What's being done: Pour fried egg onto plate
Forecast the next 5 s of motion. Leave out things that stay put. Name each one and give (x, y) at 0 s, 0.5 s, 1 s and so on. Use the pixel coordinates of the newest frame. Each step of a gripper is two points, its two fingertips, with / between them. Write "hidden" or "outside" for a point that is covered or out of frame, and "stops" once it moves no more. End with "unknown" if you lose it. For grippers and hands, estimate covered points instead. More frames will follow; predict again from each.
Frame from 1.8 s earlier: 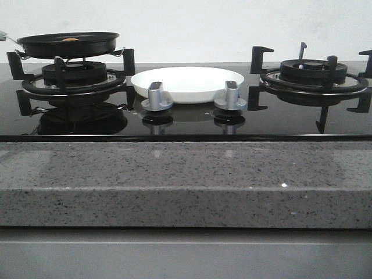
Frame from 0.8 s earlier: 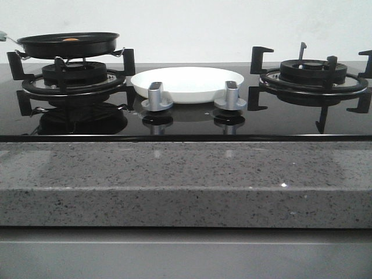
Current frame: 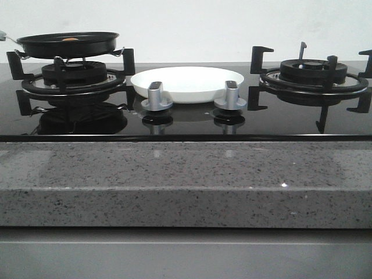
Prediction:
white plate: (187, 85) (187, 85) (187, 85) (187, 85) (187, 85) (187, 85) (187, 85) (189, 85) (192, 67) (195, 40) (196, 45)
robot's right gripper: outside outside outside outside outside (249, 23)/(272, 26) (233, 65)/(250, 66) (235, 77)/(246, 77) (237, 68)/(239, 68) (248, 19)/(249, 20) (255, 43)/(257, 44)

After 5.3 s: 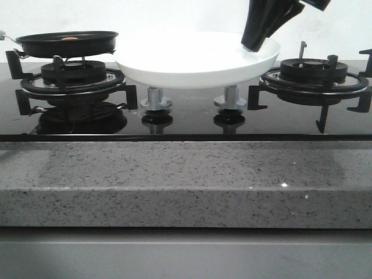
black frying pan: (67, 45) (67, 45) (67, 45) (67, 45) (67, 45) (67, 45) (67, 40) (77, 20) (119, 2) (146, 10) (164, 5)
fried egg: (70, 41) (70, 41) (70, 41) (70, 41) (70, 41) (70, 41) hidden (70, 23) hidden (140, 12) (151, 7)

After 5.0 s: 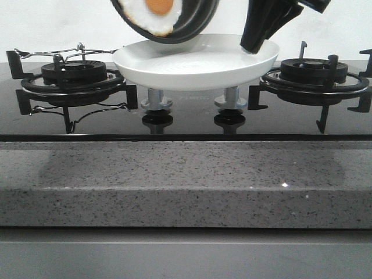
white plate: (196, 62) (196, 62) (197, 65) (198, 70) stops
black frying pan: (164, 5) (160, 2) (158, 0) (151, 0) hidden (59, 11) (62, 28) (66, 44) stops
fried egg: (151, 7) (156, 7) (170, 31) (170, 67) stops

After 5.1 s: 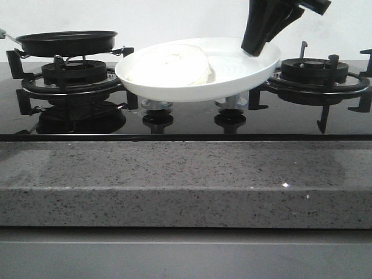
white plate: (198, 70) (198, 70) (198, 70) (198, 70) (198, 70) (196, 62) (194, 53) (191, 74) (188, 84) stops
fried egg: (170, 67) (170, 67) (170, 67) (170, 67) (170, 67) (169, 58) (168, 49) (169, 71) (169, 80) stops
robot's right gripper: (255, 46)/(256, 47) (255, 46)/(256, 47) (255, 46)/(256, 47) (255, 46)/(256, 47) (255, 46)/(256, 47) (255, 46)/(256, 47) (253, 37)/(255, 37) (243, 69)/(245, 69) (237, 64)/(249, 69) (265, 46)/(265, 46) outside

